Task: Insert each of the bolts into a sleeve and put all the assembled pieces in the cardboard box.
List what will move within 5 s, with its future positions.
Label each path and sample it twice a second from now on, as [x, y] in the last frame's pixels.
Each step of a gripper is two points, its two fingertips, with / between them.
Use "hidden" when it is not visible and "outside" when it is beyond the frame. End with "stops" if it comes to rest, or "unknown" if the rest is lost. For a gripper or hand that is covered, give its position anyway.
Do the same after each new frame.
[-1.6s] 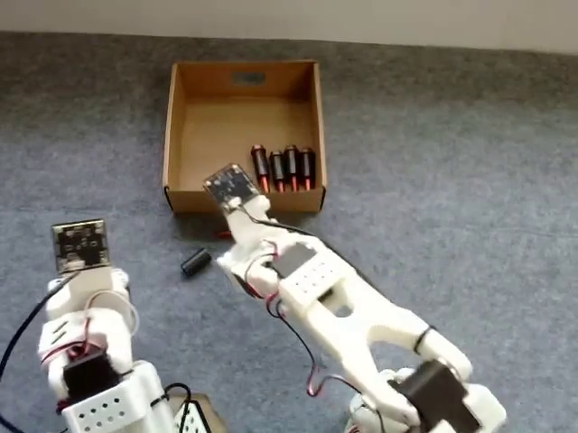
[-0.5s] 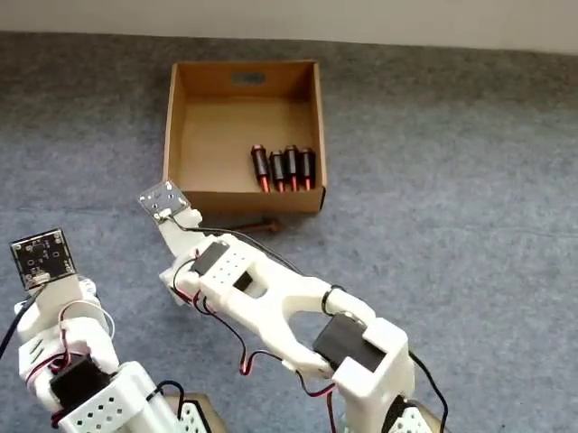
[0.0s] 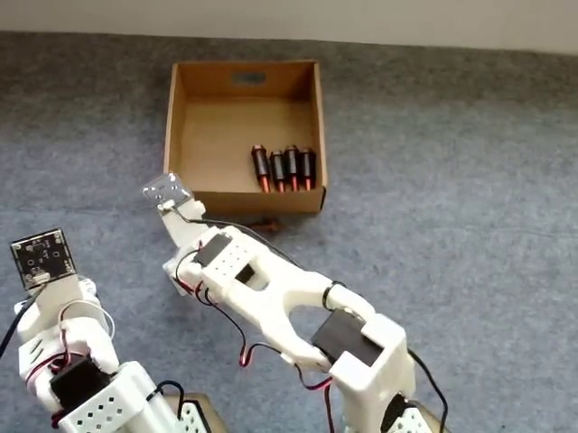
left gripper: [72, 296]/[80, 291] [105, 287]/[113, 285] [137, 279]/[146, 278] [156, 273]/[165, 274] stops
right gripper: [191, 270]/[205, 256] [249, 276]/[264, 265] [307, 283]/[323, 274] [343, 286]/[360, 281] [340, 280]/[360, 279] [340, 278]/[362, 273] [350, 289]/[366, 271] [356, 298]/[366, 276] [356, 299]/[365, 277] [355, 297]/[366, 278] [350, 292]/[369, 279]

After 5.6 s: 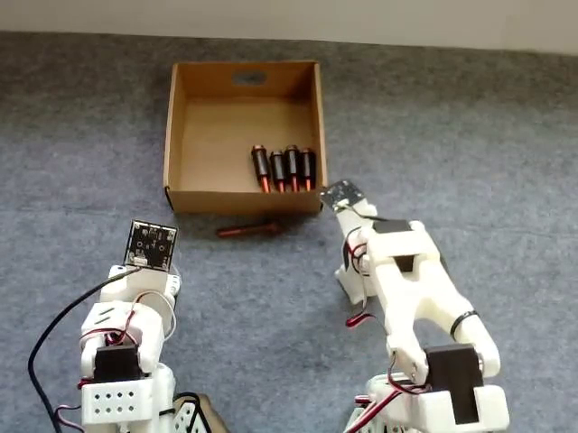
black sleeve: hidden hidden [373, 244] [365, 258] [354, 274] [353, 279] [353, 280] [353, 280] [353, 280] [353, 280] [334, 251]
copper-red bolt: [248, 229] [250, 230] [250, 230] [250, 230] [250, 230] [250, 231] [248, 232] [249, 259] [251, 285] [253, 280] [234, 238]
left gripper: [156, 273]/[165, 274] [156, 273]/[165, 274] [155, 274]/[164, 276] [184, 255]/[194, 265] [221, 231]/[233, 251] [240, 221]/[252, 244] [243, 226]/[251, 239] [244, 255]/[252, 264] [245, 281]/[253, 290] [248, 276]/[256, 285] [227, 231]/[239, 238]
right gripper: [347, 290]/[370, 277] [350, 282]/[369, 273] [361, 257]/[380, 251] [354, 264]/[374, 260] [343, 281]/[364, 278] [342, 285]/[363, 283] [342, 286]/[363, 283] [342, 286]/[363, 283] [342, 286]/[363, 283] [342, 286]/[363, 283] [321, 255]/[345, 251]

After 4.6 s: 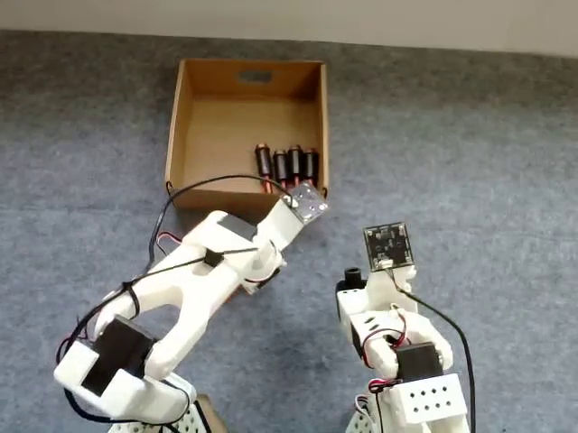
black sleeve: [353, 280] [329, 244] [304, 209] [306, 219] [312, 216] [312, 217] [312, 218] [312, 218] [312, 218] [312, 218] hidden
copper-red bolt: [254, 279] [229, 228] [204, 178] [232, 143] [267, 158] [281, 165] [294, 172] [302, 174] [303, 173] [304, 176] [307, 183]
left gripper: [248, 275]/[256, 284] [221, 221]/[235, 227] [194, 166]/[214, 170] [224, 133]/[246, 133] [257, 144]/[278, 147] [272, 151]/[292, 154] [286, 157]/[306, 161] [295, 159]/[315, 164] [297, 157]/[316, 163] [298, 161]/[318, 167] [301, 169]/[321, 175]
right gripper: [342, 286]/[363, 283] [316, 248]/[340, 243] [290, 209]/[317, 202] [293, 218]/[319, 211] [299, 216]/[324, 210] stops

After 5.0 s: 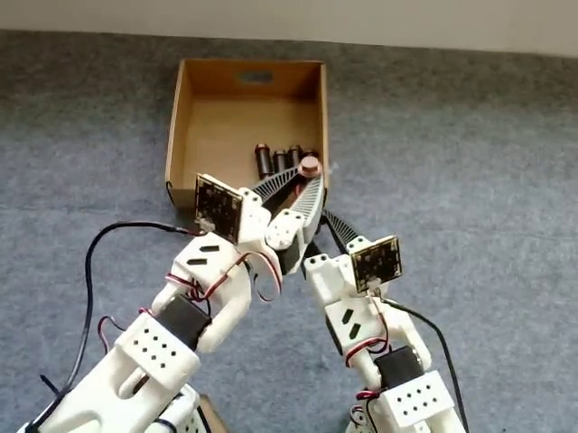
black sleeve: hidden hidden hidden [308, 219] [309, 220] [315, 195] [295, 181] [267, 171] [239, 162] stops
copper-red bolt: [307, 183] [306, 194] [306, 205] [307, 217] [308, 220] [315, 196] [295, 183] [268, 174] [240, 166] stops
left gripper: [301, 169]/[321, 175] [299, 179]/[319, 186] [298, 191]/[319, 199] [294, 198]/[325, 211] [274, 188]/[304, 197] [182, 225]/[198, 227] [156, 240]/[170, 240] [152, 246]/[165, 246] [148, 252]/[161, 252] stops
right gripper: [298, 216]/[323, 211] [297, 217]/[323, 211] [296, 218]/[321, 212] [295, 218]/[321, 212] [295, 219]/[321, 212] [301, 194]/[329, 187] [282, 182]/[308, 176] [256, 175]/[280, 170] [231, 167]/[251, 164] stops

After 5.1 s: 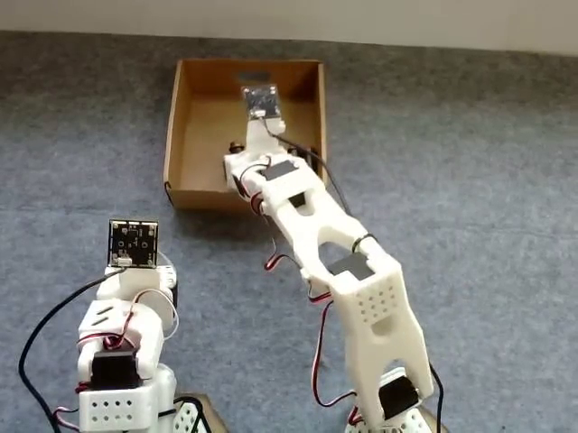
left gripper: [147, 253]/[160, 253] [147, 253]/[160, 253] [147, 253]/[160, 253] [147, 253]/[160, 253] [144, 255]/[156, 255] [163, 281]/[174, 284] [165, 291]/[176, 294] [167, 301]/[178, 303] [169, 309]/[180, 311] stops
right gripper: [230, 166]/[250, 162] [232, 166]/[253, 162] [237, 159]/[260, 156] [282, 124]/[307, 123] [308, 193]/[331, 191] [324, 250]/[341, 252] [336, 269]/[351, 271] [349, 289]/[361, 291] [359, 304]/[369, 307] stops

